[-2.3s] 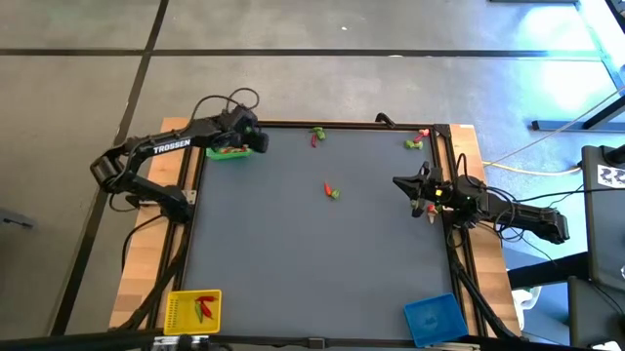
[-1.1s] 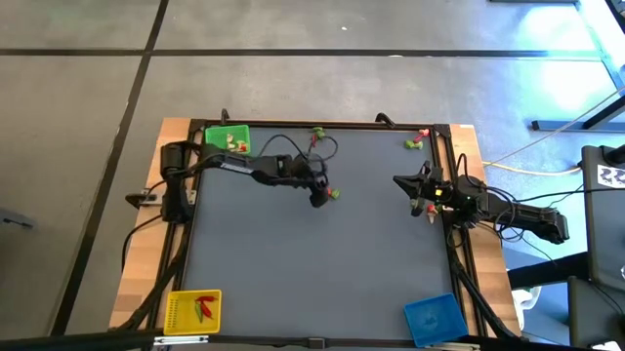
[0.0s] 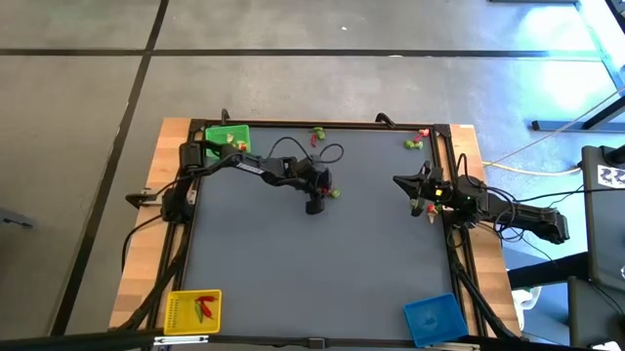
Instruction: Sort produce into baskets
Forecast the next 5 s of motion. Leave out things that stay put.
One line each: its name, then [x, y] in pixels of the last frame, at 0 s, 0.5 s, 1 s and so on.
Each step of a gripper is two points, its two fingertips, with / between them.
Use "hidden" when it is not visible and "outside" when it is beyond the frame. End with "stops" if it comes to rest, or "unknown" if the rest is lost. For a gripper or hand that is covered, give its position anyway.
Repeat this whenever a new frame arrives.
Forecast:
orange-red chili pepper: [326, 189] hidden hidden hidden hidden hidden hidden hidden hidden [212, 306] [212, 306]
robot's left gripper: [329, 191]/[329, 196] [329, 190]/[329, 193] [310, 202]/[311, 205] [273, 257]/[275, 259] [241, 297]/[243, 299] [212, 314]/[214, 317] [206, 296]/[214, 303] [248, 252]/[257, 259] [277, 201]/[287, 207] [303, 168]/[312, 174] [302, 155]/[312, 158]

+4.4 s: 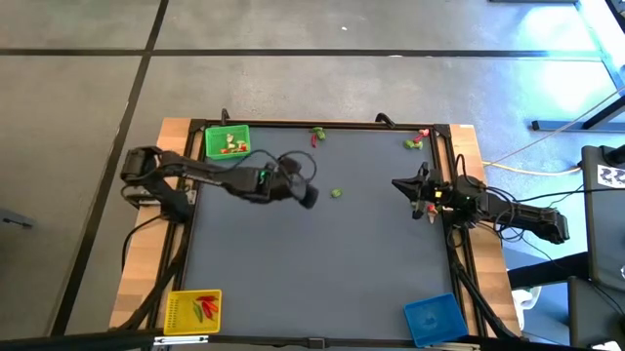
robot's left gripper: [300, 175]/[309, 180] [300, 157]/[309, 161] [311, 145]/[320, 148] [311, 134]/[319, 137] [314, 137]/[319, 139] [317, 141]/[319, 142] [319, 143]/[319, 143] [326, 139]/[327, 139] [318, 141]/[324, 146] [315, 143]/[321, 148] [301, 148]/[307, 153]

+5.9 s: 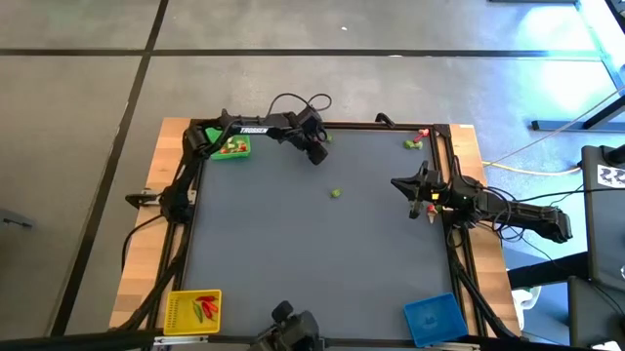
robot's left gripper: [315, 146]/[319, 150] [320, 151]/[320, 151] [319, 151]/[319, 151] [311, 166]/[312, 166] [303, 174]/[303, 174] [305, 183]/[305, 183] stops
robot's right gripper: [392, 182]/[392, 181] [392, 182]/[392, 181] [392, 181]/[392, 180] [389, 176]/[390, 175] [376, 163]/[377, 163] [347, 147]/[347, 146] [324, 149]/[328, 145] [318, 146]/[322, 144] [322, 142]/[326, 140] [318, 148]/[320, 145] [318, 144]/[318, 144]

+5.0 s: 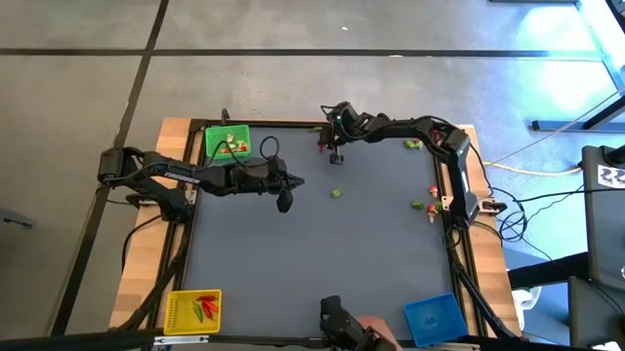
red chili pepper: [322, 147] [344, 148] [362, 149] hidden hidden hidden hidden hidden [321, 170] [313, 179] [310, 182]
robot's right gripper: [318, 144]/[318, 144] [330, 144]/[330, 144] [345, 149]/[345, 148] [361, 149]/[364, 144] [360, 153]/[363, 147] [354, 156]/[357, 151] [355, 154]/[355, 153] [348, 152]/[348, 151] [327, 170]/[327, 170] [315, 186]/[315, 185] [314, 188]/[314, 187]

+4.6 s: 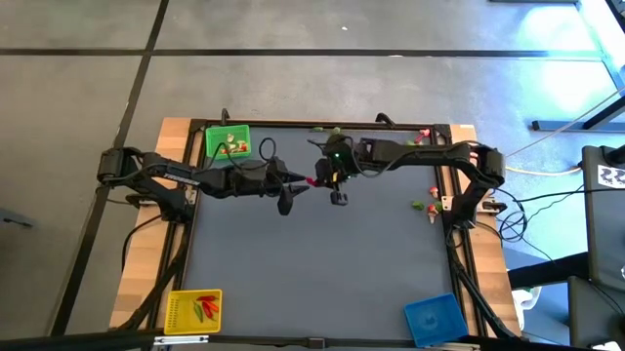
red chili pepper: [311, 181] [310, 182] [307, 183] [306, 183] hidden hidden hidden [208, 313] [208, 315] [209, 319] [209, 321]
robot's left gripper: [306, 178]/[309, 187] [305, 177]/[308, 185] [309, 180]/[310, 185] [308, 184]/[308, 185] [294, 196]/[295, 198] [277, 224]/[277, 226] [251, 265]/[251, 267] [213, 294]/[213, 297] [203, 306]/[204, 310] [200, 295]/[202, 305] [234, 260]/[237, 269]
robot's right gripper: [314, 188]/[314, 187] [315, 188]/[315, 187] [310, 187]/[310, 186] [317, 188]/[317, 181] [340, 197]/[338, 189] [340, 200]/[339, 193] [340, 200]/[339, 193] [338, 199]/[337, 191] [339, 200]/[338, 192] [338, 199]/[337, 191] [339, 192]/[339, 184]

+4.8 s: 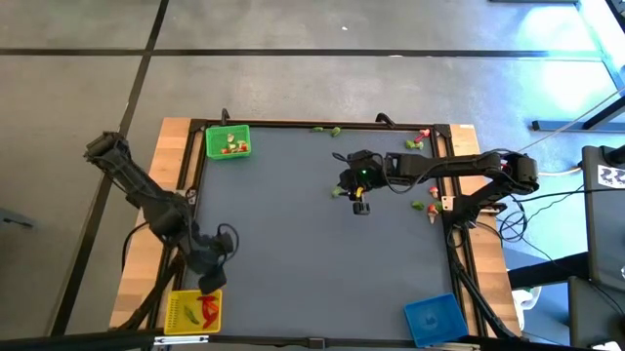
green broccoli floret: [335, 193] [335, 193] [335, 193] [336, 194] [341, 198] [363, 220] [396, 263] hidden hidden hidden [431, 310]
robot's left gripper: [220, 275]/[222, 284] [248, 242]/[249, 252] [262, 221]/[262, 229] [270, 208]/[272, 215] [273, 201]/[275, 209] [275, 200]/[277, 208] [280, 197]/[282, 205] stops
robot's right gripper: [338, 195]/[338, 187] [343, 193]/[343, 181] [341, 193]/[342, 180] [335, 200]/[335, 191] [339, 198]/[339, 197] [361, 221]/[361, 219] [400, 270]/[399, 268] [432, 309]/[432, 307] [441, 316]/[441, 306] [418, 277]/[419, 261] [408, 218]/[413, 204]

